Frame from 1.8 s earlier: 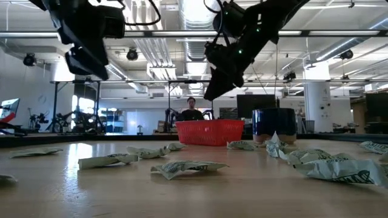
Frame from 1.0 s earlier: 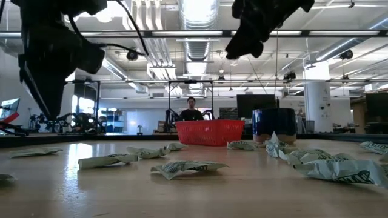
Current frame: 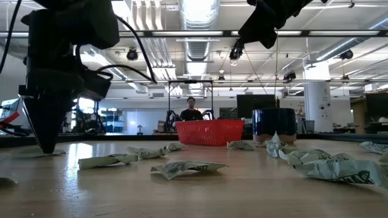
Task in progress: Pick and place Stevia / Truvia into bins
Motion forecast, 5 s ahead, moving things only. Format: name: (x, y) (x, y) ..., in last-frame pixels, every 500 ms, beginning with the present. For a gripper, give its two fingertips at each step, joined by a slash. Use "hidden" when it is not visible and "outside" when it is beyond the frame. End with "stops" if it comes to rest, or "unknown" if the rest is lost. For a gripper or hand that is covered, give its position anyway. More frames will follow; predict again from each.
pale green sweetener packet: (38, 153) (38, 146) (94, 126) (150, 106) (198, 96) (207, 114) hidden hidden hidden hidden hidden
pale green sweetener packet: (375, 147) (375, 147) (375, 147) (375, 147) (375, 147) (375, 147) (375, 147) (375, 147) (372, 147) (371, 147) (305, 109)
robot's left gripper: (47, 148)/(49, 148) (50, 145)/(50, 145) (144, 96)/(144, 96) (190, 73)/(190, 73) (201, 91)/(201, 91) (210, 97)/(215, 94) (189, 79)/(193, 75) (170, 66)/(174, 62) (167, 67)/(170, 62) stops
robot's right gripper: (239, 35)/(239, 42) (240, 34)/(239, 41) (264, 42)/(263, 49) (313, 35)/(310, 45) (349, 42)/(346, 52) outside outside (365, 126)/outside (374, 151)/outside (381, 152)/outside (329, 135)/(329, 135)

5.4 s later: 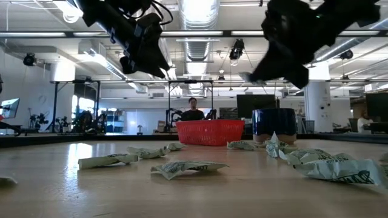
pale green sweetener packet: (252, 79) (238, 76) (222, 87) (207, 97) hidden hidden hidden hidden hidden hidden hidden
robot's left gripper: (163, 75)/(167, 69) (159, 76)/(163, 69) (151, 80)/(155, 71) (142, 74)/(145, 64) (126, 68)/(127, 55) outside outside outside outside outside outside
robot's right gripper: (251, 81)/(251, 81) (235, 78)/(235, 78) (219, 88)/(219, 88) (209, 108)/(209, 108) (203, 99)/(207, 100) (207, 84)/(208, 90) (211, 61)/(207, 71) (213, 60)/(209, 69) stops

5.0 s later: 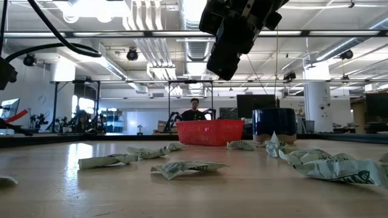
robot's right gripper: (213, 60)/(210, 67) (212, 60)/(210, 66) (212, 61)/(210, 66) (212, 61)/(210, 66) (210, 59)/(208, 65) (212, 62)/(210, 67) (214, 65)/(212, 70) stops

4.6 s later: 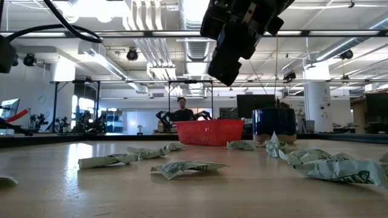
pale green sweetener packet: hidden hidden hidden hidden (58, 102) (104, 98) (161, 94) (207, 91) hidden hidden hidden
robot's left gripper: outside outside outside outside (18, 124)/(17, 124) (118, 82)/(118, 82) (180, 74)/(180, 74) (202, 107)/(202, 107) (204, 100)/(207, 100) (187, 81)/(190, 80) (168, 63)/(171, 60)
robot's right gripper: (213, 67)/(211, 72) (212, 66)/(210, 72) (214, 71)/(213, 76) (216, 74)/(214, 79) (217, 74)/(215, 79) (226, 59)/(224, 65) (243, 55)/(242, 60) (278, 60)/(277, 66) (304, 69)/(304, 74) (374, 80)/(371, 86) outside

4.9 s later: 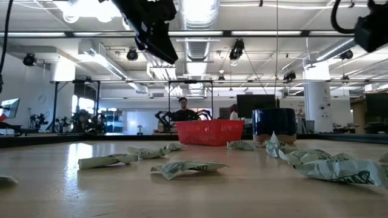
robot's left gripper: (172, 62)/(175, 60) (167, 64)/(170, 62) (169, 63)/(172, 60) (169, 63)/(172, 60) (169, 62)/(172, 60) (168, 64)/(171, 61) (158, 70)/(160, 68) (148, 75)/(150, 72) (129, 73)/(133, 65) (130, 72)/(134, 63) (137, 81)/(141, 73)
robot's right gripper: outside outside outside outside outside outside (311, 23)/(311, 23) (248, 29)/(248, 29) (219, 87)/(219, 87) (217, 110)/(217, 110) (212, 105)/(216, 106)

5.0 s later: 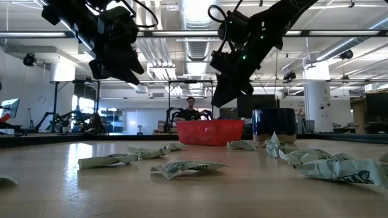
pale green sweetener packet: (148, 153) (148, 153) (148, 153) (148, 153) (148, 153) (148, 153) (151, 151) (160, 142) (183, 111) (198, 93) (197, 102)
robot's left gripper: (137, 81)/(141, 73) (133, 86)/(134, 75) (128, 99)/(127, 87) (122, 119)/(118, 109) (134, 135)/(128, 125) (143, 145)/(138, 140) (141, 157)/(136, 157) (142, 154)/(142, 154) (174, 107)/(174, 107) (190, 96)/(190, 96) (189, 103)/(189, 103)
robot's right gripper: (212, 105)/(216, 106) (210, 60)/(210, 67) (258, 45)/(254, 56) (322, 65)/(316, 73) (381, 91)/(376, 96) outside/(384, 88) outside/(384, 88) (383, 83)/(380, 88) (378, 83)/(375, 88) (361, 81)/(359, 85) (355, 83)/(354, 87)

